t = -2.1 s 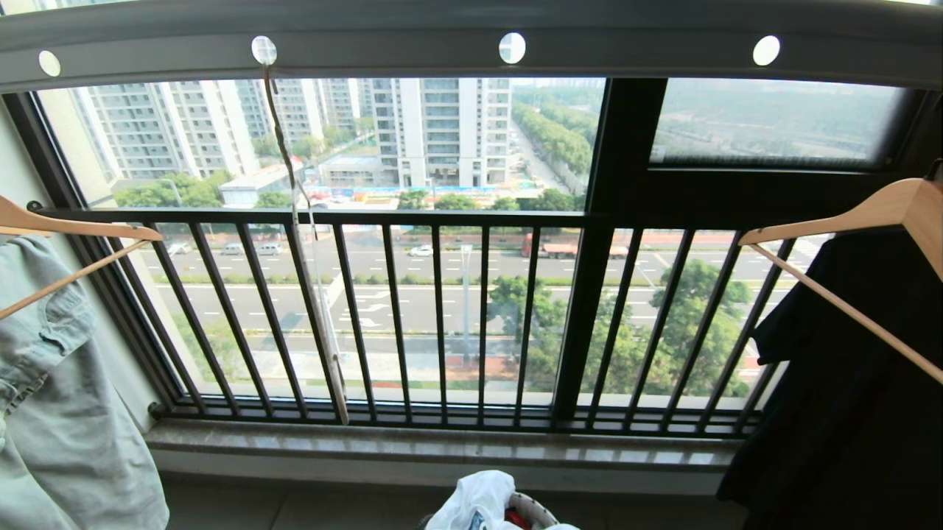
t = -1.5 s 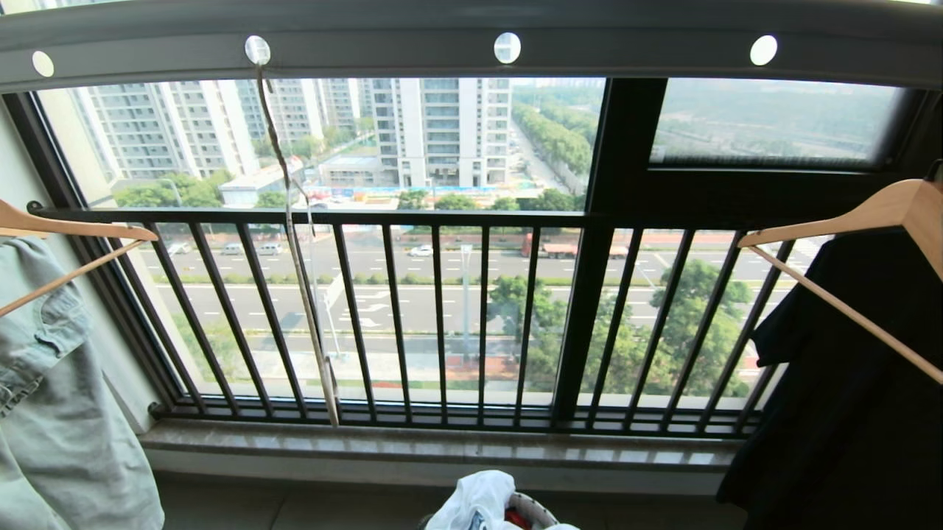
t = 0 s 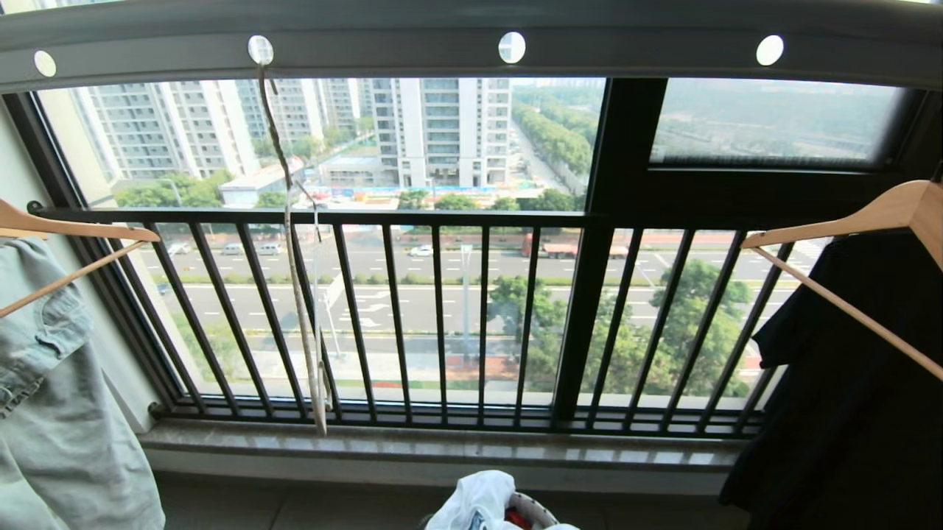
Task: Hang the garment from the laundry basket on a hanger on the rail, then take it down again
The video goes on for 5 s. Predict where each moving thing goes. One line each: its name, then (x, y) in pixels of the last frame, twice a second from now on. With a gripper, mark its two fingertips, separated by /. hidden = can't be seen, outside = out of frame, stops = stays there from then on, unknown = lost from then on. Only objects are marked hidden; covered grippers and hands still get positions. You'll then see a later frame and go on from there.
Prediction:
robot's left gripper: outside (13, 324)/(15, 325) (86, 243)/(116, 234) (167, 235)/(248, 223) (181, 227)/(291, 224) (200, 233)/(313, 234) (214, 229)/(327, 223) (231, 242)/(341, 240) (234, 247)/(343, 244) (237, 252)/(345, 249) (264, 251)/(319, 250)

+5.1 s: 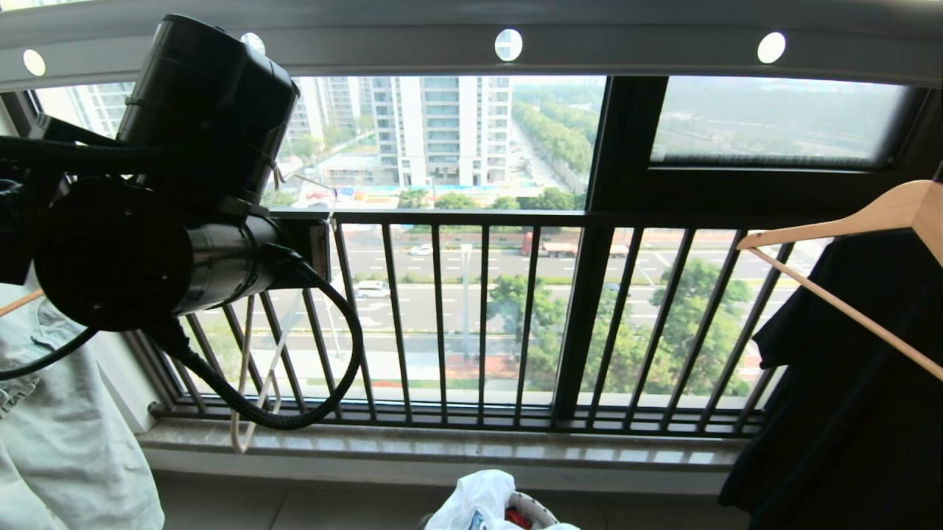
beige wire hanger: (283, 258) (299, 240) (280, 239) (223, 259) (167, 279) (182, 316) (245, 364) (303, 398) (339, 400) (362, 439) (369, 448)
robot's left gripper: (277, 251)/(305, 250) (284, 249)/(292, 249) (265, 240)/(273, 240) (206, 237)/(215, 236) (131, 264)/(141, 264) (136, 395)/(144, 399) (188, 437)/(194, 444) (265, 414)/(269, 420) (311, 403)/(316, 409) (326, 438)/(330, 443) (333, 448)/(337, 454)

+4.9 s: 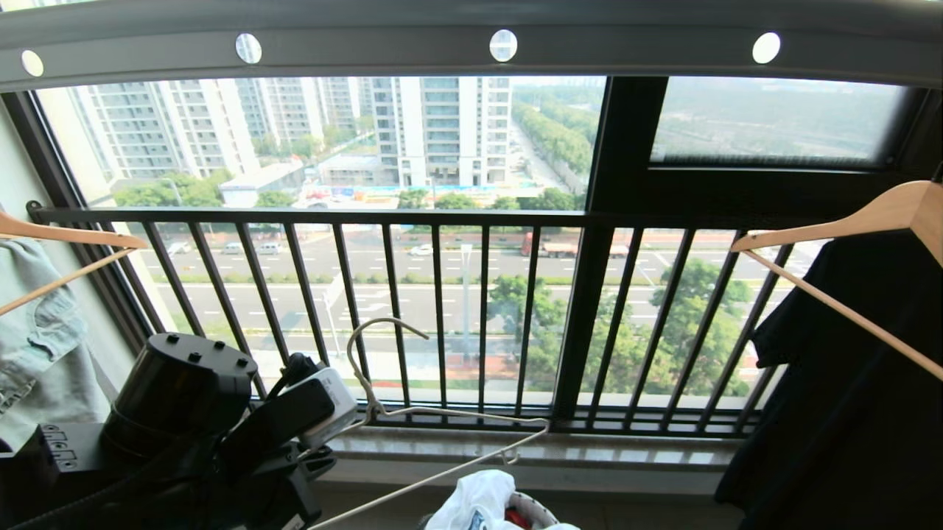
beige wire hanger: (370, 449) (368, 445) (366, 442) (363, 440) (362, 438) (361, 437) (359, 436) stops
white printed T-shirt: (486, 515) (487, 515) (489, 513) (491, 510) (494, 508) (496, 504) (498, 496) (501, 488) (504, 480) (506, 471) (507, 470)
robot's left gripper: (333, 449)/(337, 455) (333, 444)/(336, 450) (331, 442)/(334, 448) (330, 439)/(333, 445) (327, 437)/(331, 443) (326, 435)/(329, 441) (324, 434)/(328, 440) (323, 432)/(327, 438) stops

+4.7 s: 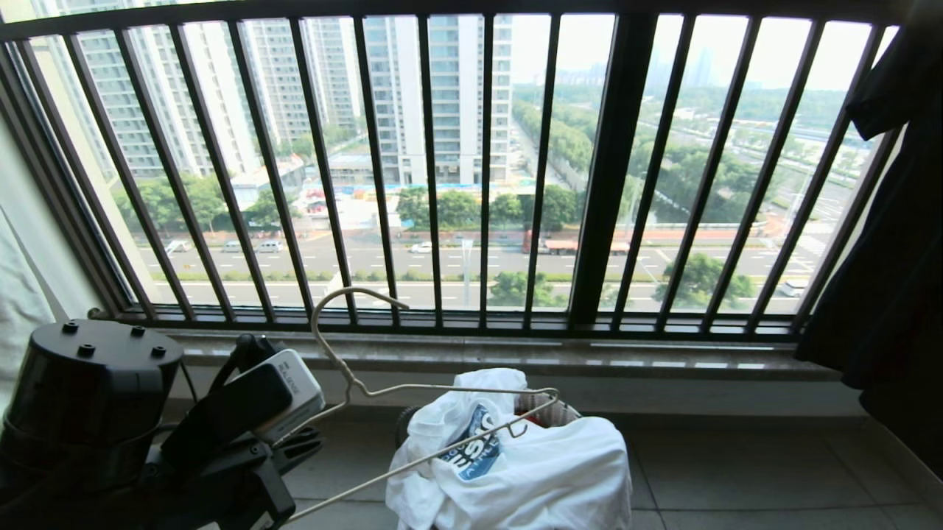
beige wire hanger: (354, 433) (354, 431) (354, 425) (354, 419) (352, 419) (345, 414) (337, 405) (338, 400) (339, 398) (330, 379) (319, 357)
white printed T-shirt: (507, 470) (507, 470) (507, 470) (507, 470) (508, 461) (509, 449) (512, 435) (515, 423) (518, 414) stops
robot's left gripper: (321, 430)/(324, 436) (323, 430)/(327, 436) (321, 422)/(325, 428) (328, 419)/(332, 425) (327, 422)/(331, 428) (321, 416)/(326, 422) (318, 411)/(322, 417) (319, 407)/(323, 412) (320, 407)/(325, 413) (318, 392)/(323, 397) (301, 366)/(306, 371)

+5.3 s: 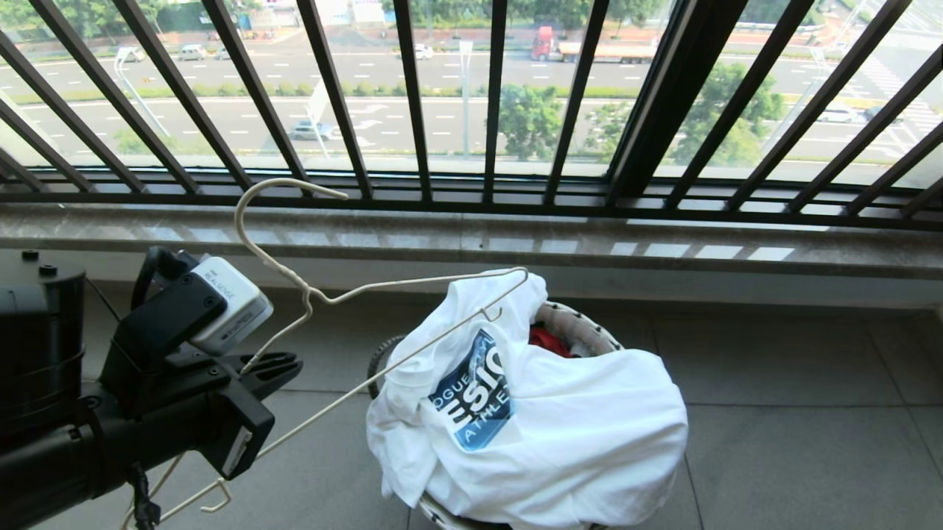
beige wire hanger: (312, 343) (294, 342) (256, 323) (218, 317) (180, 309) (157, 303) (152, 305) (150, 304) (143, 303) (136, 300) (133, 298)
robot's left gripper: (298, 358)/(304, 363) (285, 354)/(291, 359) (250, 339)/(256, 344) (208, 337)/(215, 342) (173, 329)/(180, 334) (153, 324)/(161, 330) (152, 327)/(159, 333) (148, 327)/(155, 332) (141, 325)/(148, 331) (135, 324)/(143, 330) (132, 323)/(140, 329)
robot's right gripper: outside outside (940, 439)/(942, 439) (702, 322)/(703, 322) (544, 302)/(545, 302) (484, 308)/(485, 308) (449, 303)/(460, 300) (435, 308)/(472, 289) (438, 312)/(481, 281) (445, 305)/(488, 269) (454, 303)/(497, 264)

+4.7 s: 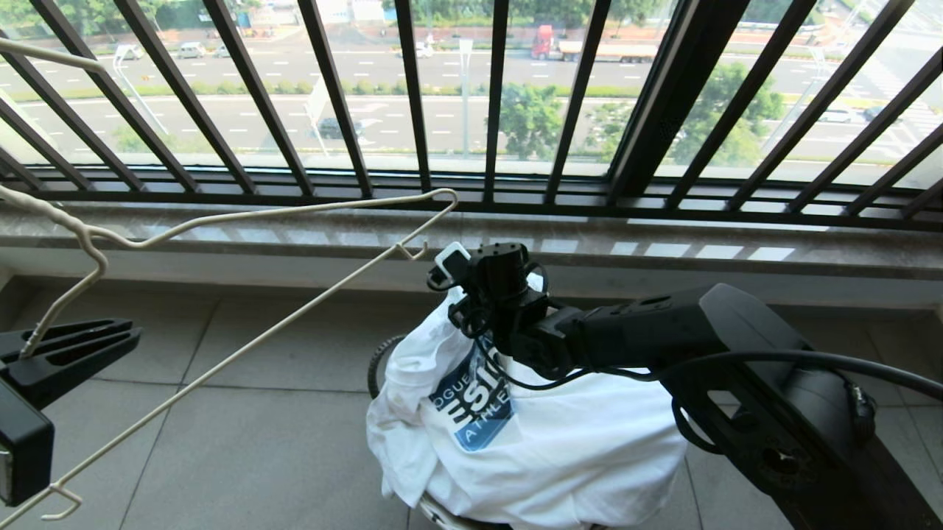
beige wire hanger: (134, 299) (133, 298) (134, 299) (135, 306) (111, 350) (95, 359) (113, 380) (119, 387) stops
robot's left gripper: (134, 324)/(142, 329) (132, 323)/(139, 329) (132, 323)/(140, 329) (133, 328)/(141, 334) (96, 362)/(104, 368) (64, 375)/(72, 382) (102, 391)/(109, 398) stops
robot's right gripper: (449, 305)/(492, 268) (457, 304)/(499, 264) (473, 290)/(490, 273) (481, 262)/(481, 262) (484, 265)/(485, 264) (490, 243)/(492, 242) (492, 217)/(493, 216) (498, 210)/(499, 209) (499, 217)/(501, 216) (499, 219)/(501, 219) (501, 230)/(503, 230)

